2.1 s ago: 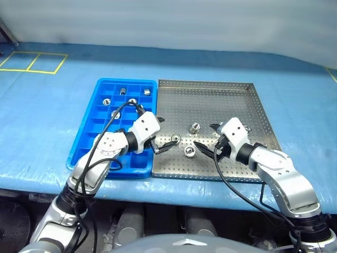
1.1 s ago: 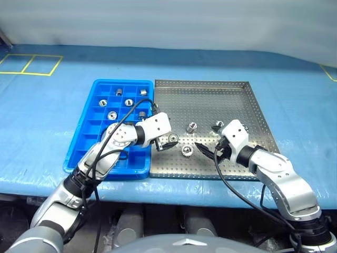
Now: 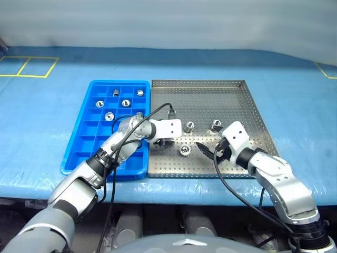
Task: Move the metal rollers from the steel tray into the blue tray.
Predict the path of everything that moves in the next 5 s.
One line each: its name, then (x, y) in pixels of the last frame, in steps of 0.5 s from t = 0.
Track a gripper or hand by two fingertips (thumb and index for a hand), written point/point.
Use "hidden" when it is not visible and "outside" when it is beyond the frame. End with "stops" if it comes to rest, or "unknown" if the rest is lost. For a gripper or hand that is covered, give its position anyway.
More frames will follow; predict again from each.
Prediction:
left gripper: (171, 129)/(175, 142) (170, 130)/(173, 138) (167, 126)/(172, 133) (163, 125)/(166, 134) (162, 125)/(166, 133) (162, 123)/(166, 131) (163, 123)/(167, 133) (163, 122)/(168, 136) (164, 123)/(169, 137) (165, 125)/(170, 138) (164, 127)/(170, 139)
right gripper: (196, 142)/(213, 127) (196, 140)/(213, 125) (194, 139)/(212, 124) (191, 139)/(209, 124) (191, 139)/(209, 124) (191, 139)/(209, 124) (191, 139)/(208, 124) (190, 139)/(208, 124) (190, 139)/(208, 124) (189, 139)/(207, 124) (187, 141)/(205, 125)

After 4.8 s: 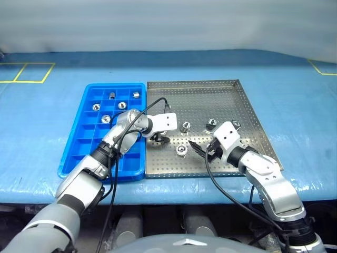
metal roller: (162, 132) (162, 132) (166, 123) hidden hidden hidden hidden (93, 128) stops
metal roller: (211, 124) (211, 124) (213, 124) (221, 128) (229, 131) (232, 132) (226, 130) (221, 127) stops
metal roller: (238, 144) (237, 143) (239, 145) (246, 149) (254, 154) (257, 156) (252, 152) (246, 149) stops
left gripper: (164, 126)/(170, 140) (163, 127)/(169, 138) (171, 116)/(177, 125) (146, 116)/(153, 123) (121, 116)/(130, 120) (112, 117)/(122, 121) (143, 128)/(152, 135) (174, 138)/(181, 150) (186, 142)/(192, 155) (186, 142)/(191, 154) (185, 142)/(190, 153)
right gripper: (188, 140)/(206, 125) (185, 142)/(203, 126) (177, 147)/(192, 129) (172, 147)/(185, 128) (166, 146)/(178, 126) (165, 147)/(176, 127) (177, 151)/(189, 132) (188, 156)/(202, 137) (192, 157)/(207, 139) stops

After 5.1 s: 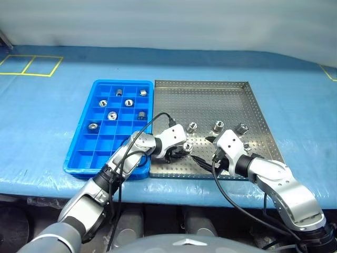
metal roller: (93, 128) (96, 126) (100, 124) (114, 119) (121, 117) (110, 120) (95, 126) (85, 130) stops
metal roller: (187, 148) (162, 138) (132, 127) (113, 139) hidden hidden (84, 160) (76, 166) stops
metal roller: (192, 128) hidden hidden (213, 134) (217, 135) (207, 132) (194, 128) (185, 126) (186, 126) (186, 127) (180, 119)
metal roller: (219, 126) (221, 128) (225, 129) (240, 136) (246, 139) (236, 134) (222, 128) (212, 124) stops
metal roller: (244, 148) hidden hidden (267, 164) (271, 167) (259, 158) (246, 149) (237, 143) stops
left gripper: (185, 142)/(190, 153) (159, 133)/(166, 143) (127, 122)/(136, 132) (108, 134)/(118, 144) (111, 124)/(131, 133) (157, 111)/(174, 126) (179, 115)/(189, 131) (185, 120)/(190, 133) (186, 121)/(193, 132) (186, 122)/(192, 132) (178, 114)/(185, 123)
right gripper: (190, 155)/(205, 138) (179, 155)/(191, 136) (166, 155)/(175, 134) (160, 156)/(167, 134) (160, 156)/(168, 133) (177, 152)/(190, 133) (186, 152)/(202, 136) (190, 153)/(206, 137) (189, 151)/(206, 135) (188, 150)/(204, 134) (182, 150)/(197, 133)

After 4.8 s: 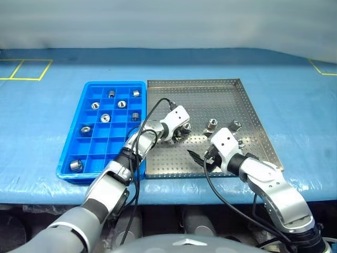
metal roller: (85, 130) (90, 128) (104, 121) hidden (108, 121) (101, 123) (94, 126) stops
metal roller: (76, 166) (79, 162) hidden hidden hidden (85, 159) (84, 160) stops
metal roller: (186, 128) (170, 105) hidden hidden hidden hidden (108, 145) (108, 145) (108, 145) hidden hidden
metal roller: (212, 124) (216, 125) (232, 132) (233, 132) (233, 133) (226, 131) (219, 128) (218, 126) (201, 129) (190, 135) (191, 137)
metal roller: (237, 143) (241, 146) (256, 156) (258, 157) (258, 157) hidden hidden hidden hidden hidden (245, 149)
left gripper: (185, 122)/(191, 131) (166, 101)/(176, 110) (122, 117)/(131, 123) (121, 123)/(130, 129) (132, 115)/(150, 126) (160, 115)/(178, 133) (178, 122)/(193, 143) (178, 125)/(193, 146) (176, 124)/(192, 145) (163, 121)/(179, 140) (156, 120)/(172, 137)
right gripper: (187, 150)/(203, 133) (174, 150)/(188, 132) (167, 152)/(178, 133) (168, 153)/(179, 133) (172, 145)/(185, 127) (193, 132)/(207, 121) (208, 124)/(223, 119) (207, 125)/(224, 120) (206, 125)/(223, 121) (195, 121)/(212, 115) (181, 131)/(197, 123)
white-gloved hand: outside outside outside outside outside outside (305, 118)/(293, 107) (255, 122)/(246, 114) (205, 129)/(198, 124) (248, 112)/(238, 107) (313, 154)/(303, 146)

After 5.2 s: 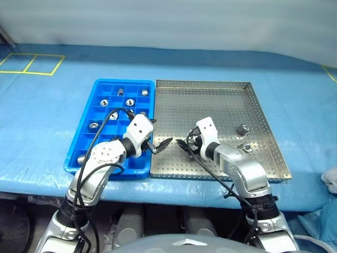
metal roller: (94, 126) (95, 126) (102, 123) (128, 114) (145, 111) (145, 111) (143, 111) (142, 111) (140, 111) (98, 124) (88, 128)
metal roller: (83, 160) (84, 159) (90, 155) (111, 144) (127, 137) (127, 137) (125, 138) (124, 139) hidden (86, 157) (78, 163)
metal roller: hidden hidden hidden (141, 134) (152, 132) (152, 132) (150, 132) (148, 132) (147, 132) hidden (100, 148)
metal roller: (191, 137) (191, 137) (162, 117) (150, 118) (154, 117) (158, 115) (162, 114) (167, 116) (167, 122) hidden (117, 130)
metal roller: (245, 149) (246, 149) (253, 154) (277, 176) (295, 193) (295, 193) (293, 192) (291, 190) (289, 188) hidden hidden
left gripper: (156, 120)/(173, 138) (155, 121)/(172, 138) (132, 123)/(152, 139) (115, 127)/(139, 140) (115, 124)/(138, 137) (117, 125)/(141, 139) (121, 124)/(143, 139) (123, 124)/(145, 139) (133, 121)/(154, 135) (167, 105)/(184, 123) (174, 115)/(191, 133)
right gripper: (176, 139)/(192, 130) (181, 138)/(192, 131) (153, 120)/(164, 110) (143, 122)/(154, 112) (147, 121)/(158, 111) (153, 119)/(163, 110) (155, 116)/(166, 108) (162, 119)/(173, 111) (164, 118)/(180, 105) (210, 131)/(224, 126) (219, 138)/(233, 133)
white-gloved hand: (332, 191)/(323, 180) (332, 192)/(324, 181) (335, 199)/(331, 189) outside outside outside outside outside outside (334, 199)/(330, 189) (262, 155)/(256, 148)

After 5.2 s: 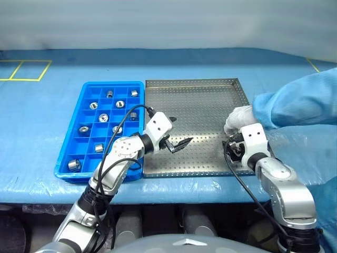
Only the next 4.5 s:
metal roller: (84, 130) (84, 130) (86, 129) (90, 127) (93, 126) (102, 122) (121, 115) (135, 112) (138, 112) (138, 112)
metal roller: (74, 166) (75, 165) (76, 164) (79, 161) (81, 160) hidden (110, 143) (118, 139) (121, 139) (121, 139)
metal roller: (100, 148) (100, 148) (100, 148) hidden hidden hidden (131, 135) (143, 133) stops
metal roller: (117, 130) (118, 130) (119, 129) (123, 128) (124, 128) hidden hidden hidden (236, 150) (245, 156)
metal roller: hidden hidden (189, 143) (193, 144) (188, 136) (165, 128) (145, 136) (146, 137) (147, 137) (153, 141)
left gripper: (176, 119)/(193, 138) (174, 119)/(191, 137) (169, 118)/(185, 136) (163, 117)/(179, 135) (152, 119)/(169, 136) (126, 126)/(147, 141) (104, 132)/(127, 144) (104, 129)/(128, 142) (106, 128)/(130, 142) (110, 129)/(133, 142)
right gripper: (222, 141)/(237, 135) (214, 141)/(230, 135) (197, 142)/(213, 135) (184, 143)/(198, 135) (179, 137)/(191, 129) (156, 132)/(168, 122) (137, 142)/(148, 130) (136, 144)/(148, 132) (138, 143)/(149, 131) (145, 147)/(156, 135)
white-gloved hand: (233, 137)/(226, 132) (210, 134)/(204, 127) (247, 156)/(241, 146) (333, 188)/(324, 175) (334, 191)/(324, 176) (334, 192)/(326, 178) (233, 124)/(225, 117) (179, 123)/(173, 115) (223, 143)/(217, 137) (300, 198)/(290, 188)

